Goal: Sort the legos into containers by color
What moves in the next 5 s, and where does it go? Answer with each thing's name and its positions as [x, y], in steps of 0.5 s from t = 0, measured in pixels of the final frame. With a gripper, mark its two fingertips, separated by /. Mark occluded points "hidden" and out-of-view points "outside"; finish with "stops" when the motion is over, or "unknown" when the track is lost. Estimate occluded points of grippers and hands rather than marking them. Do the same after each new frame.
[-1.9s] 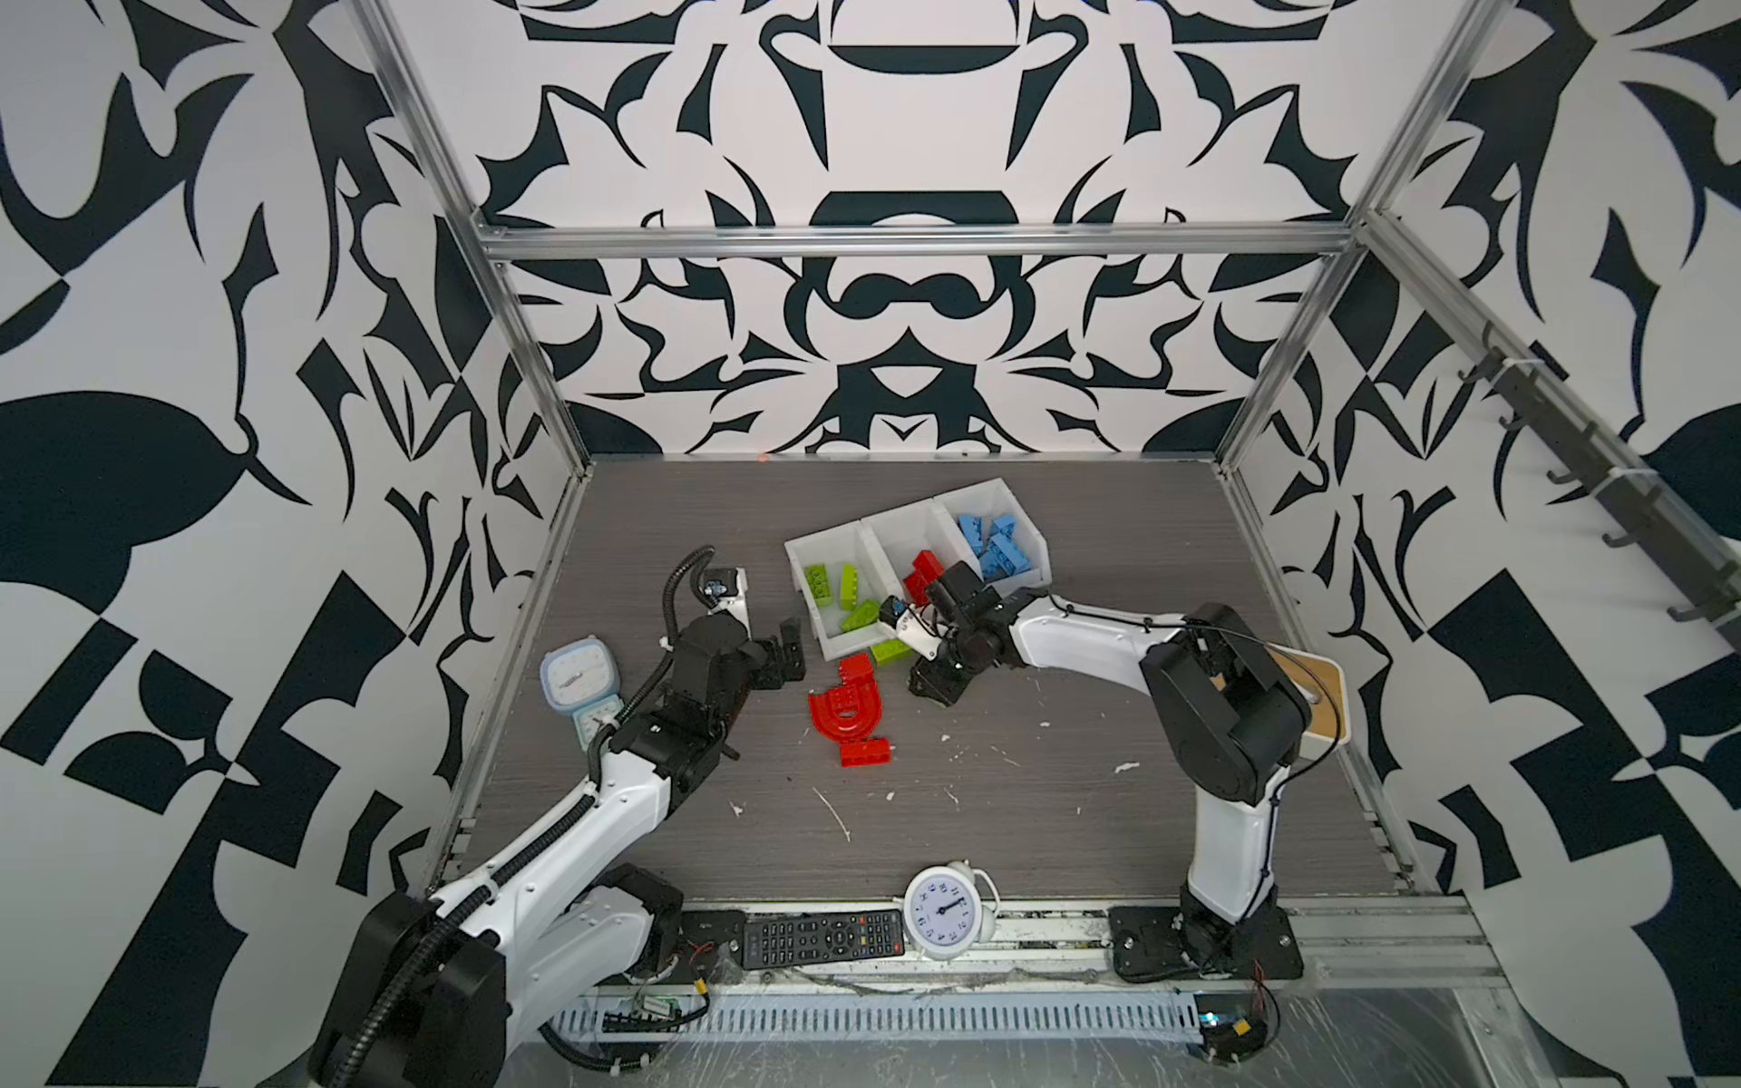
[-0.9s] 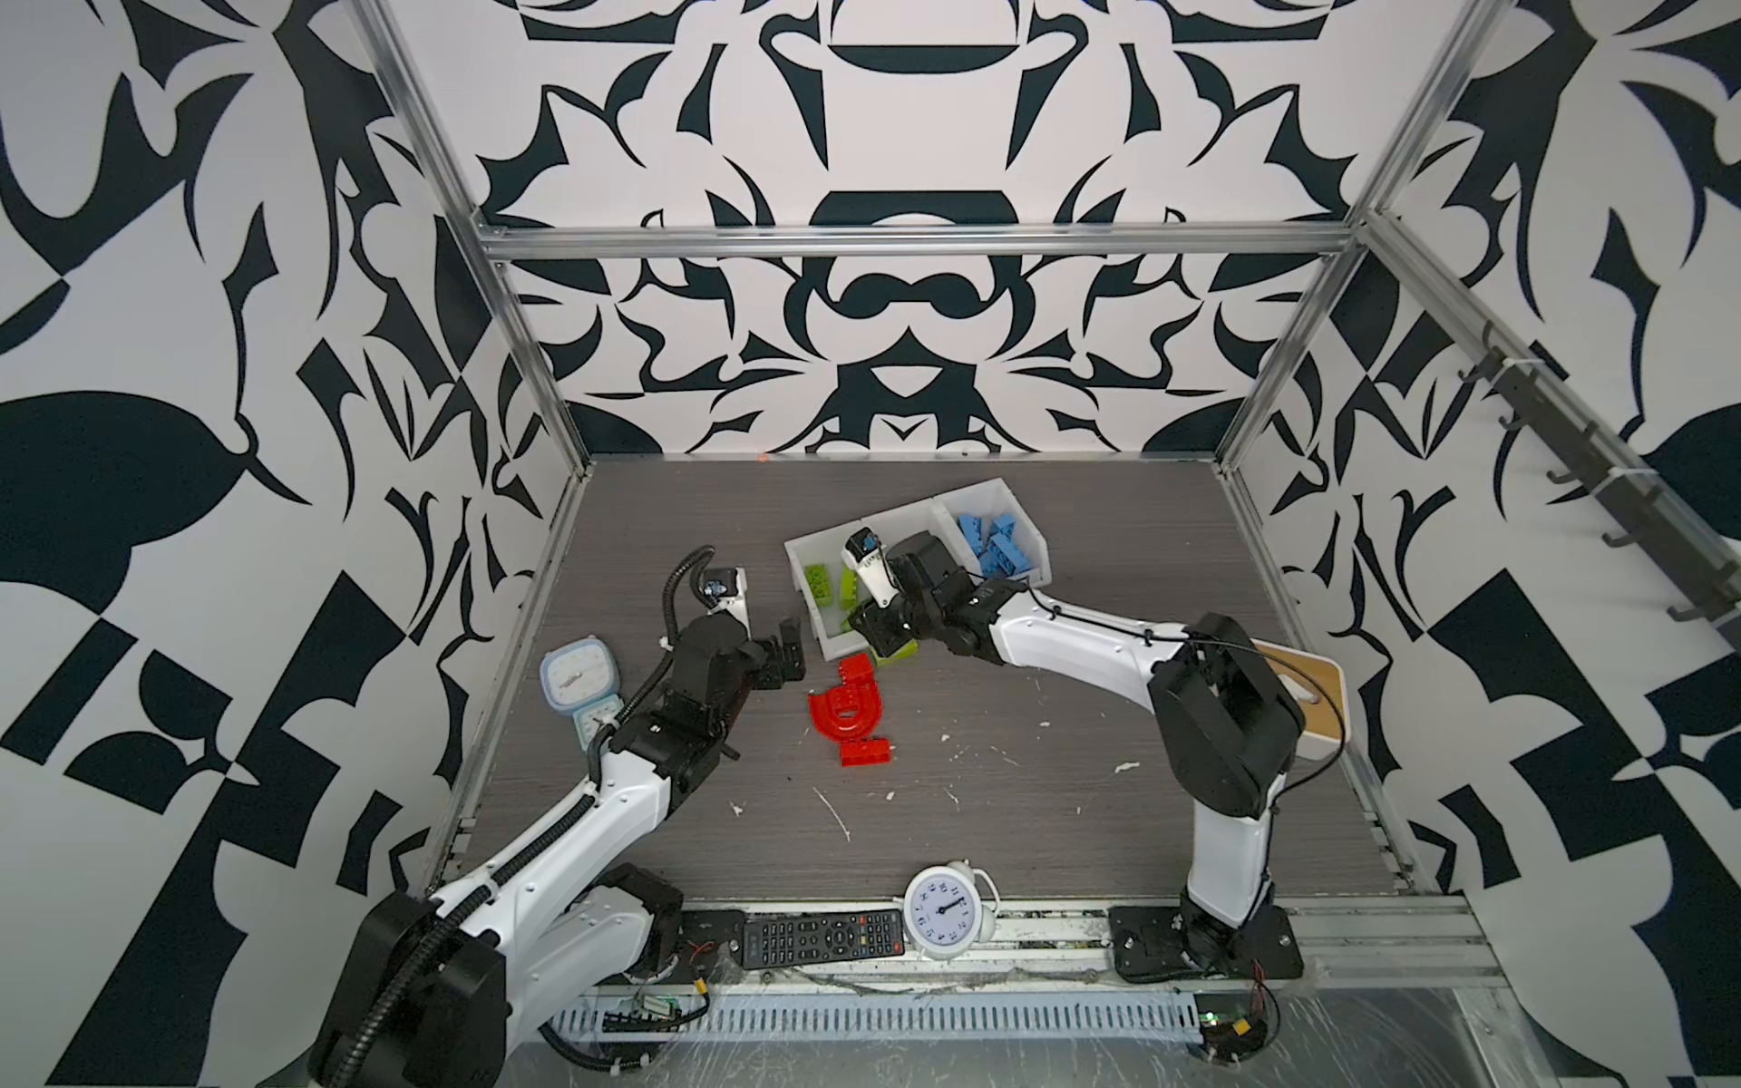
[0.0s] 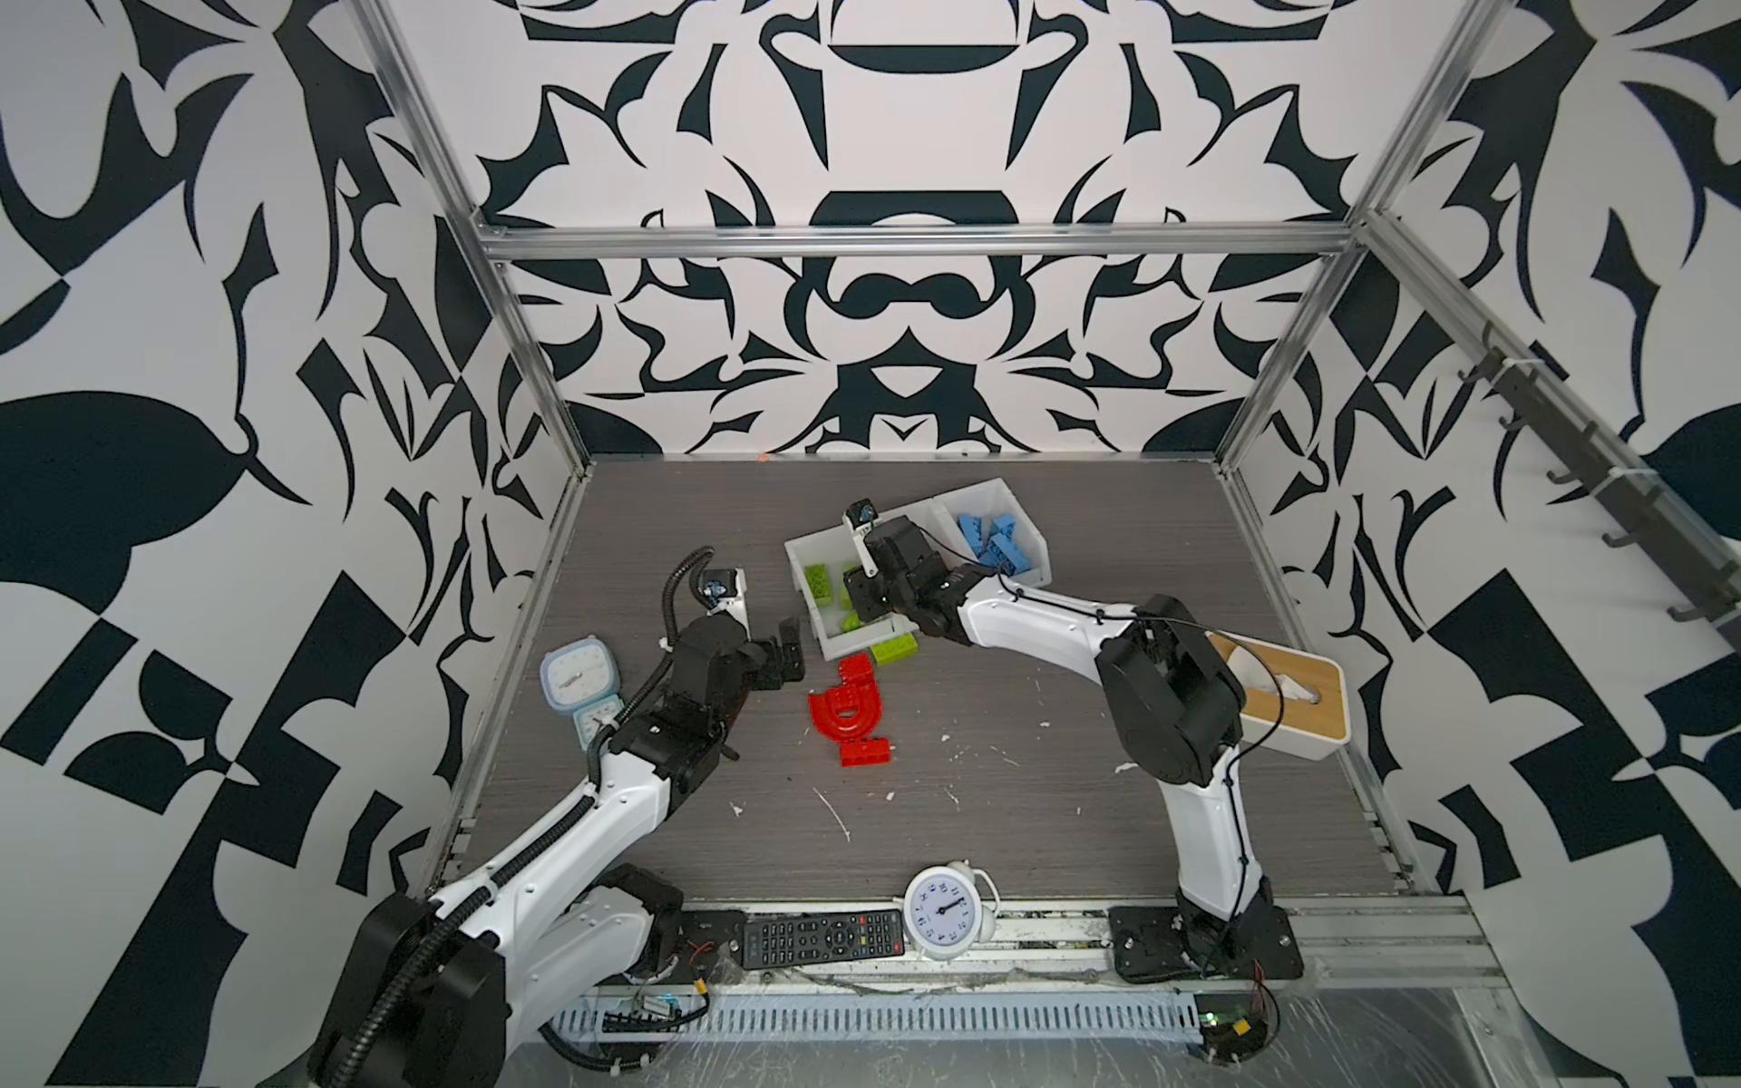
long red lego brick: [865, 751] [865, 751] [865, 751] [865, 751] [865, 751] [865, 751] [861, 749] [857, 735] [903, 645] [925, 564] [925, 547]
robot's right gripper: [846, 581]/[872, 569] [826, 622]/[856, 600] [864, 726]/[883, 689] [859, 771]/[870, 736] [858, 764]/[869, 729] [860, 766]/[869, 735] [860, 757]/[865, 740] [857, 747]/[863, 730] [896, 655]/[905, 642] [927, 558]/[937, 551] [921, 552]/[932, 546]

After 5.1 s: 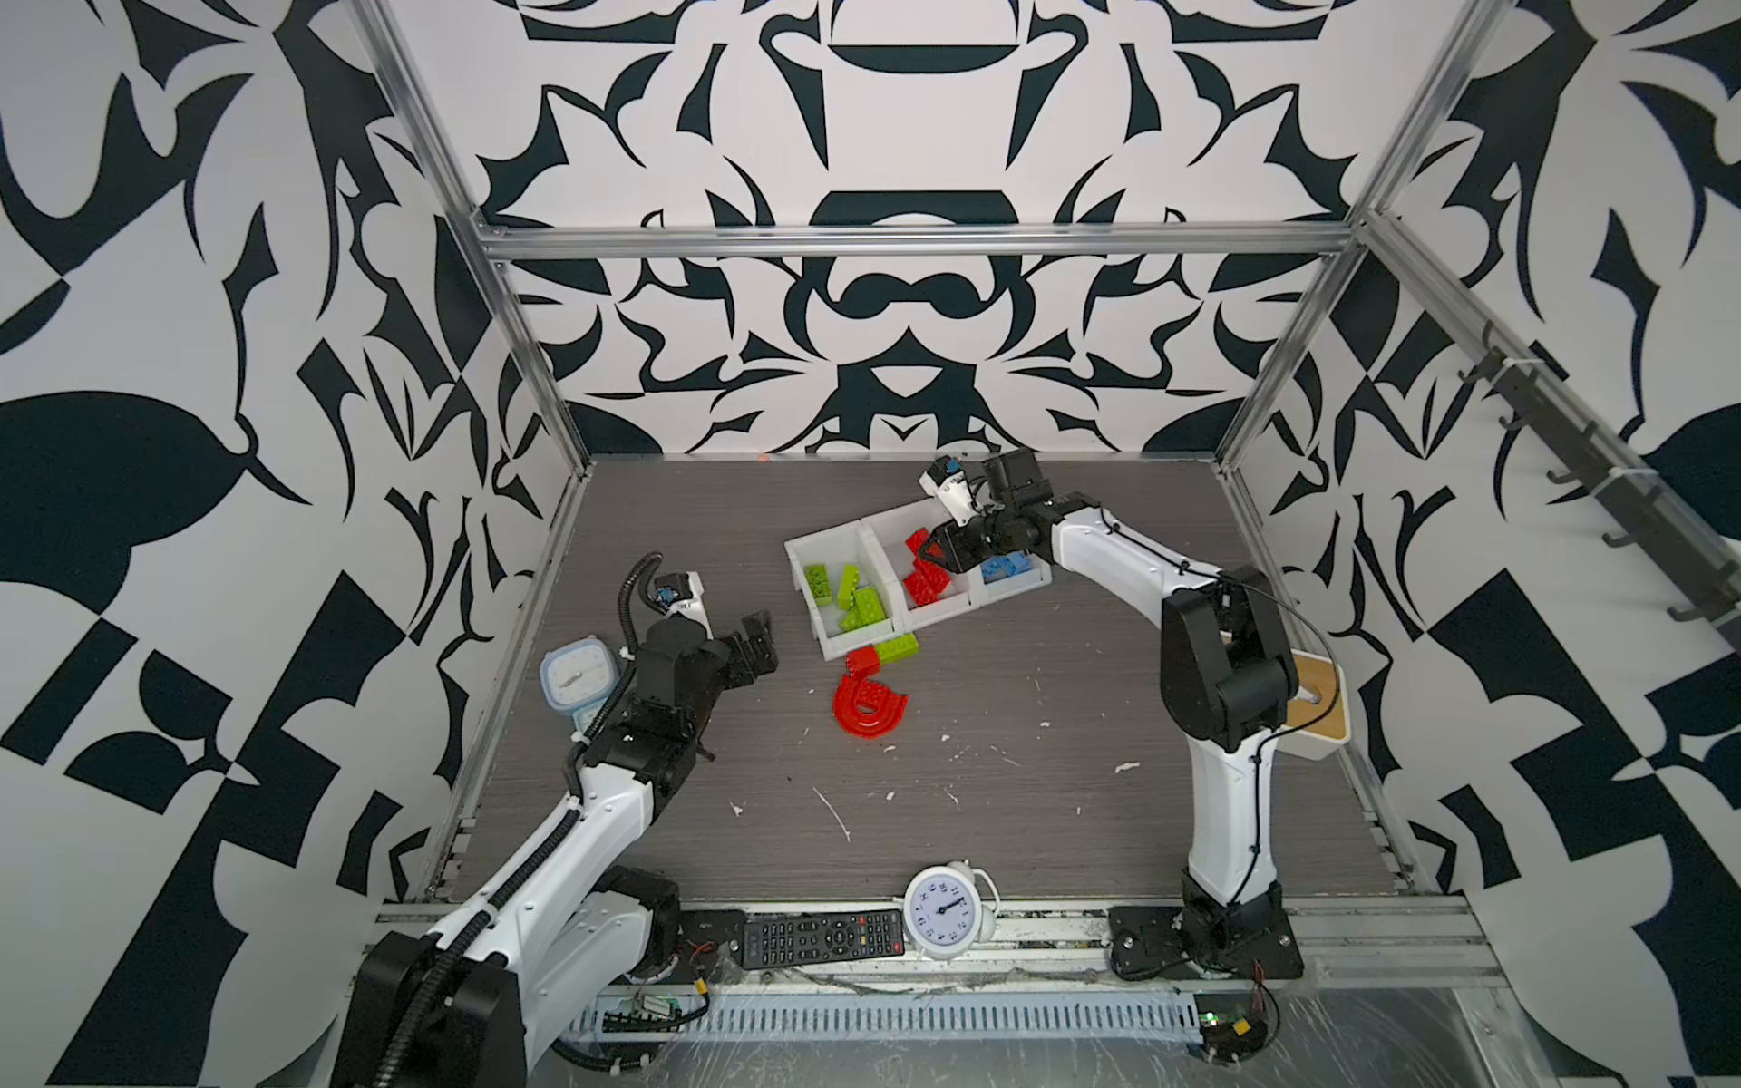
red lego arch: [868, 704] [868, 704] [868, 704] [868, 704] [868, 704] [868, 704] [873, 713] [870, 713] [860, 683] [922, 579] [919, 544]
robot's right gripper: [920, 552]/[931, 546] [922, 562]/[943, 550] [871, 664]/[894, 636] [849, 730]/[869, 701] [843, 737]/[862, 709] [845, 742]/[863, 715] [850, 749]/[865, 723] [851, 741]/[862, 720] [847, 708]/[859, 689] [903, 601]/[918, 588] [899, 557]/[913, 546]

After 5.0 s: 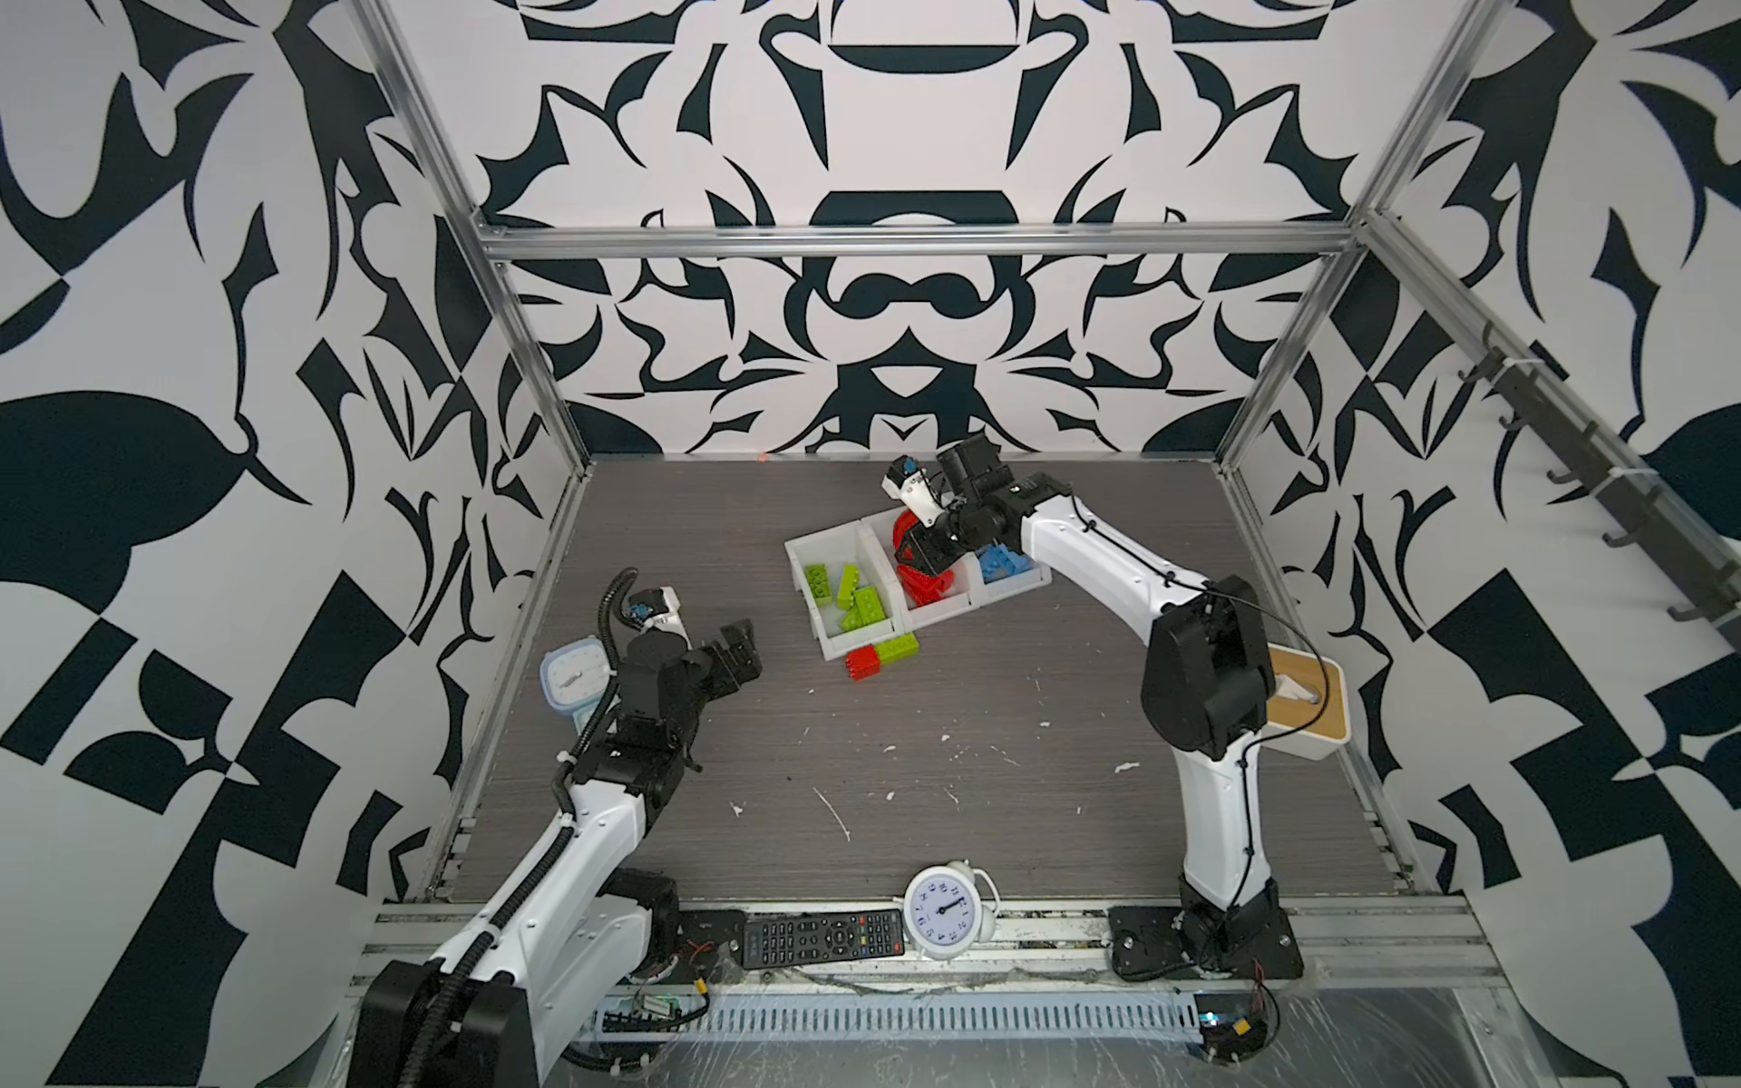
small red lego brick: [862, 661] [862, 661] [862, 661] [862, 661] hidden hidden hidden hidden [857, 664] [909, 607] [924, 551]
robot's right gripper: [899, 557]/[913, 546] [900, 563]/[917, 551] [907, 572]/[933, 556] [914, 631]/[950, 614] [885, 662]/[922, 643] [851, 672]/[884, 652] [843, 672]/[873, 652] [846, 675]/[869, 658] [846, 669]/[869, 652] [897, 609]/[921, 597] [920, 548]/[944, 539]

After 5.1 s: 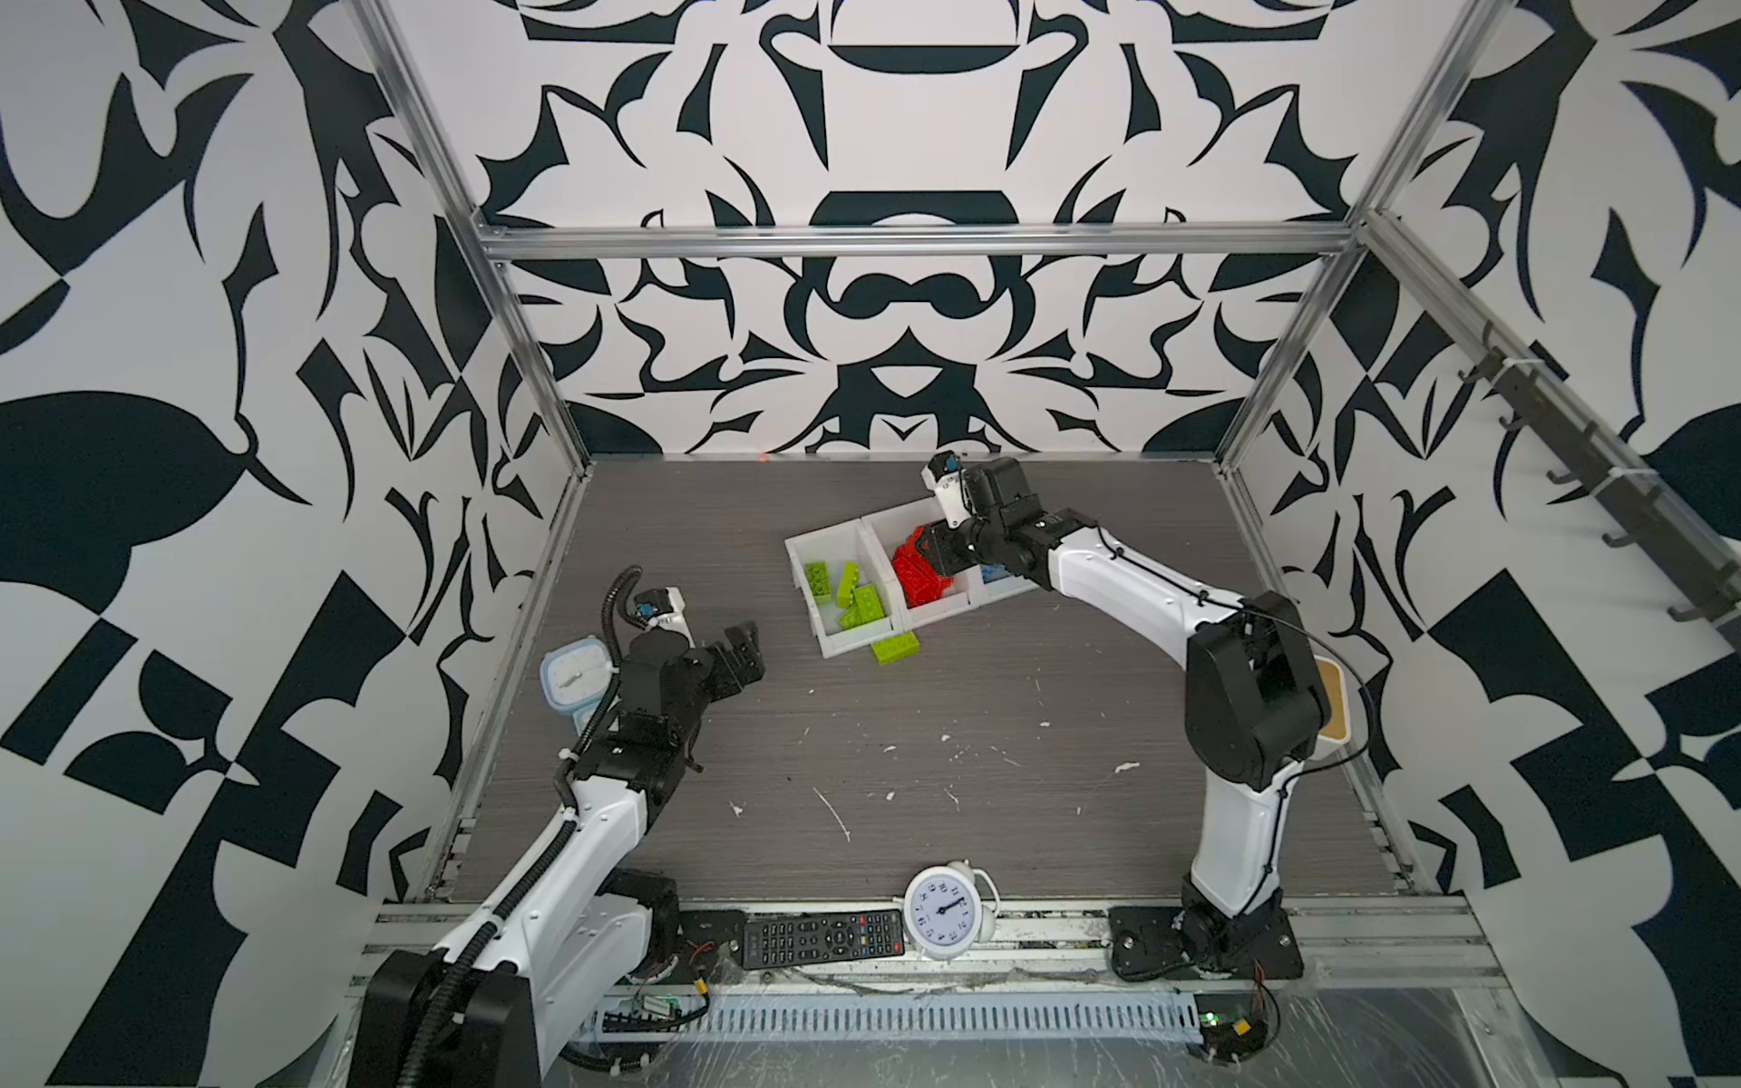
long green lego brick: [895, 647] [895, 647] [895, 647] [895, 647] [895, 647] [895, 647] hidden hidden [876, 628] [851, 603] [833, 586]
robot's right gripper: [917, 545]/[940, 536] [908, 547]/[932, 538] [910, 553]/[944, 541] [889, 646]/[931, 624] [883, 672]/[931, 646] [876, 665]/[924, 639] [880, 655]/[916, 636] [885, 659]/[922, 639] [869, 637]/[908, 615] [825, 592]/[863, 572] [816, 576]/[865, 556]

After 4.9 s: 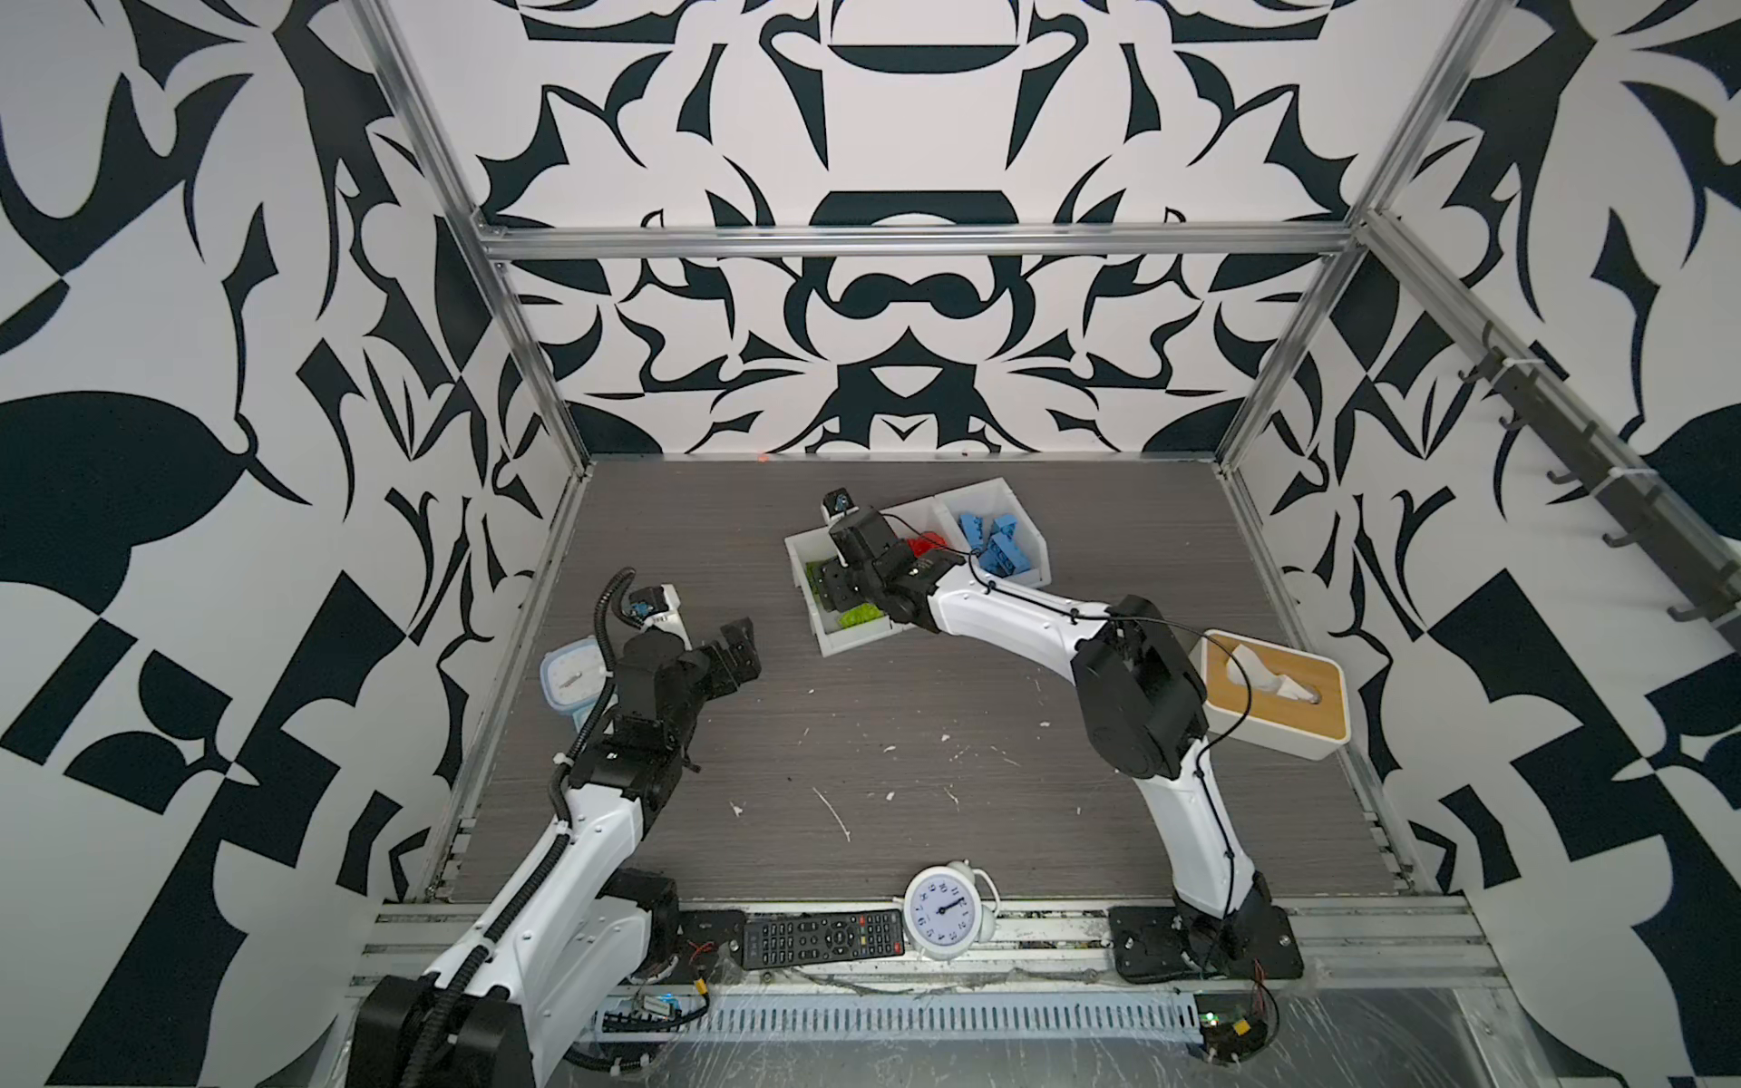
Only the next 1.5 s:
robot's left gripper: [684, 643]/[748, 622] [646, 621]/[721, 607] [658, 628]/[729, 627] [670, 612]/[738, 615]
robot's right gripper: [817, 576]/[864, 556] [860, 594]/[923, 565] [1115, 604]/[1192, 610] [1116, 637]/[1186, 644]

